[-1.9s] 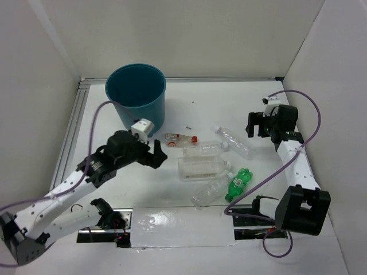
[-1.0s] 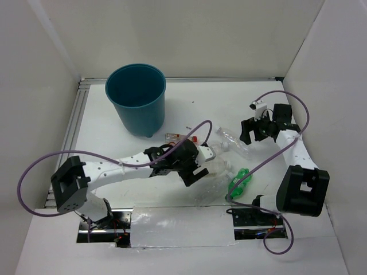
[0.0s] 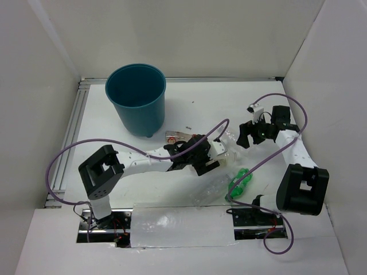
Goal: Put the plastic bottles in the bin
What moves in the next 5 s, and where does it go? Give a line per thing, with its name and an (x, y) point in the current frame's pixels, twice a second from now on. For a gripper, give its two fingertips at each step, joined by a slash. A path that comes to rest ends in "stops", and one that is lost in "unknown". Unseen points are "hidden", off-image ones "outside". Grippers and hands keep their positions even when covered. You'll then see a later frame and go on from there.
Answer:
large square clear bottle with label: (211, 160) (208, 170) (207, 173) (207, 172) (208, 171) (212, 167) (211, 162) (204, 140) (174, 81) (146, 72) (131, 84)
robot's left gripper: (200, 151)/(208, 168) (197, 159)/(203, 177) (193, 158)/(199, 177) (195, 162)/(199, 182) (190, 157)/(194, 176) (195, 156)/(199, 174) (195, 155)/(200, 171) (186, 140)/(195, 156) (157, 103)/(174, 115) (116, 88)/(137, 90) (116, 89)/(138, 90)
robot's right gripper: (237, 142)/(251, 135) (237, 143)/(250, 136) (237, 144)/(250, 136) (237, 144)/(250, 136) (237, 144)/(250, 137) (236, 145)/(249, 138) (236, 146)/(249, 139) (239, 143)/(251, 136) (239, 137)/(251, 130) (237, 141)/(249, 135) (233, 148)/(246, 142)

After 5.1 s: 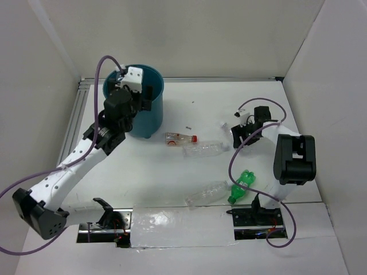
large square clear bottle with label: (132, 89) (133, 93) (137, 97) (139, 97) (140, 97) (139, 98) (143, 100) stops
slim clear bottle with blue-white cap: (238, 138) (232, 81) (151, 55) (137, 83) (127, 109) (127, 110) hidden hidden (127, 110) stops
clear bottle with white cap: (209, 193) (209, 193) (210, 193) (210, 191) (207, 179) (178, 102) (132, 72) (129, 89) (130, 95) stops
ribbed clear bottle with white cap: (205, 149) (205, 149) (205, 149) (205, 149) (205, 149) (205, 149) (205, 149) (205, 149) (207, 148) (167, 73) (129, 84)
robot's left gripper: (123, 87)/(147, 91) (180, 154)/(191, 172) (189, 176)/(198, 195) (193, 180)/(202, 199) (205, 189)/(207, 193) (183, 121)/(190, 127) (126, 83)/(136, 83) (122, 84)/(144, 87) (149, 142)/(165, 152) (161, 160)/(176, 169) (169, 155)/(185, 166)
robot's right gripper: (234, 147)/(244, 142) (230, 91)/(237, 85) (148, 69)/(150, 61) (134, 83)/(140, 70) (235, 77)/(248, 71) (250, 119)/(251, 119) (219, 145)/(226, 131) (209, 156)/(211, 139) (212, 149)/(214, 137) (157, 66)/(162, 49) (131, 83)/(137, 69)

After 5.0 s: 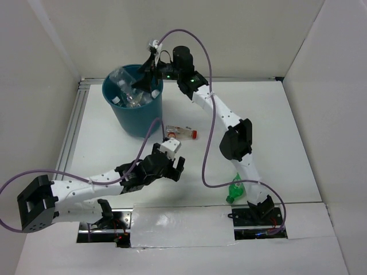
ribbed clear bottle with white cap: (128, 84) (137, 85) stops
small bottle with red cap: (181, 133) (181, 133) (181, 135) (180, 132) (181, 110) (135, 65) (141, 85) stops
robot's left gripper: (168, 158)/(183, 167) (175, 152)/(179, 156) (158, 157)/(173, 169) (151, 172)/(167, 180) (154, 175)/(169, 185) (161, 175)/(175, 187) (173, 171)/(186, 184) (222, 173)/(231, 189) (236, 177)/(249, 190) (208, 165)/(220, 174) (156, 84)/(173, 85)
robot's right gripper: (131, 85)/(136, 71) (196, 67)/(197, 66) (188, 146)/(189, 131) (181, 146)/(182, 131) (187, 116)/(189, 106) (137, 78)/(140, 65) (142, 77)/(145, 66) (246, 84)/(264, 78) (272, 109)/(290, 108) (275, 111)/(276, 111) (266, 116)/(276, 115)

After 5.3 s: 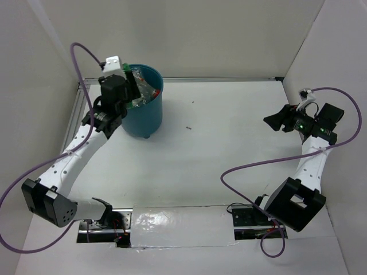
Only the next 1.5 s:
small bottle with red cap: (143, 88) (143, 87) (148, 85) (151, 83)
green plastic bottle: (131, 85) (127, 91) (125, 97) hidden
robot's left gripper: (119, 87)/(135, 84) (102, 89)/(116, 81) (112, 89)/(127, 79) (110, 81)/(130, 74)
robot's right gripper: (265, 118)/(274, 117) (263, 120)/(273, 118) (259, 125)/(270, 124) (259, 127)/(272, 125)

